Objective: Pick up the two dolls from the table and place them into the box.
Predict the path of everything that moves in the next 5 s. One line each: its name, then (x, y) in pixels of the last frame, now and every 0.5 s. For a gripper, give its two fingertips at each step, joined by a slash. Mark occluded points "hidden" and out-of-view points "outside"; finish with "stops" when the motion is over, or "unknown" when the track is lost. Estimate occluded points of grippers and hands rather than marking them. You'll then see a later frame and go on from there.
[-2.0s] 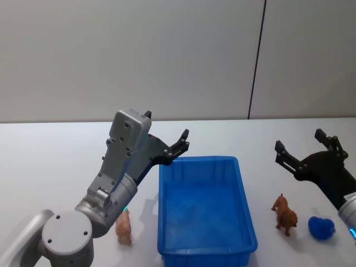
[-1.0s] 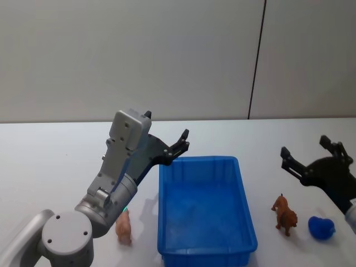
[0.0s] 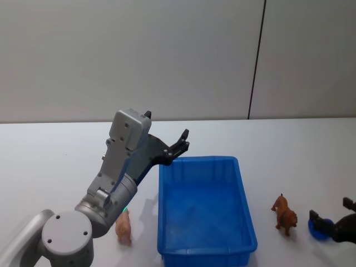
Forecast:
blue toy figure: (322, 228) (320, 227) (319, 225) (313, 220) (289, 202) (264, 184) (239, 188) (214, 208) (188, 228) (178, 236) (178, 236)
robot's right gripper: (311, 213)/(343, 201) (306, 228)/(336, 215) (308, 232)/(327, 222) (309, 221)/(322, 215) (300, 185)/(310, 179) (263, 171)/(270, 165) (229, 194)/(235, 188) (213, 204)/(229, 186) (233, 201)/(257, 179) (266, 209)/(292, 190) (281, 220)/(308, 202)

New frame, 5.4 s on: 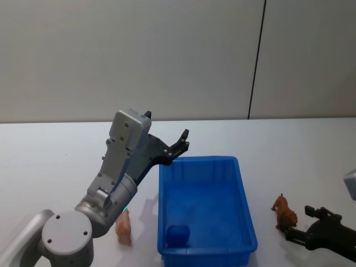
brown toy lion: (285, 215) (283, 206) (280, 198) (259, 169) (227, 182) (217, 230) stops
robot's left gripper: (150, 111)/(185, 129) (150, 111)/(185, 129) (150, 111)/(185, 129) (150, 111)/(185, 129) (150, 110)/(185, 129) (150, 111)/(185, 129) (150, 111)/(185, 129) (141, 120)/(177, 137) (117, 158)/(154, 172) (106, 193)/(142, 205) (103, 213)/(138, 225)
robot's right gripper: (281, 225)/(305, 209) (284, 222)/(295, 214) (283, 206)/(293, 199) (262, 179)/(271, 171) (230, 187)/(241, 176) (221, 200)/(242, 178) (244, 201)/(268, 178) (258, 203)/(283, 180) (262, 203)/(287, 180) stops

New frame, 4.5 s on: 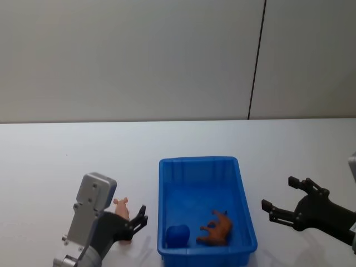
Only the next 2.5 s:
pink toy pig: (123, 221) (123, 221) (124, 219) (125, 217) (134, 194) (140, 180)
robot's left gripper: (106, 193)/(142, 205) (103, 213)/(138, 225) (109, 221)/(134, 230) (117, 223)/(130, 228) (122, 209)/(135, 214) (146, 171)/(160, 178)

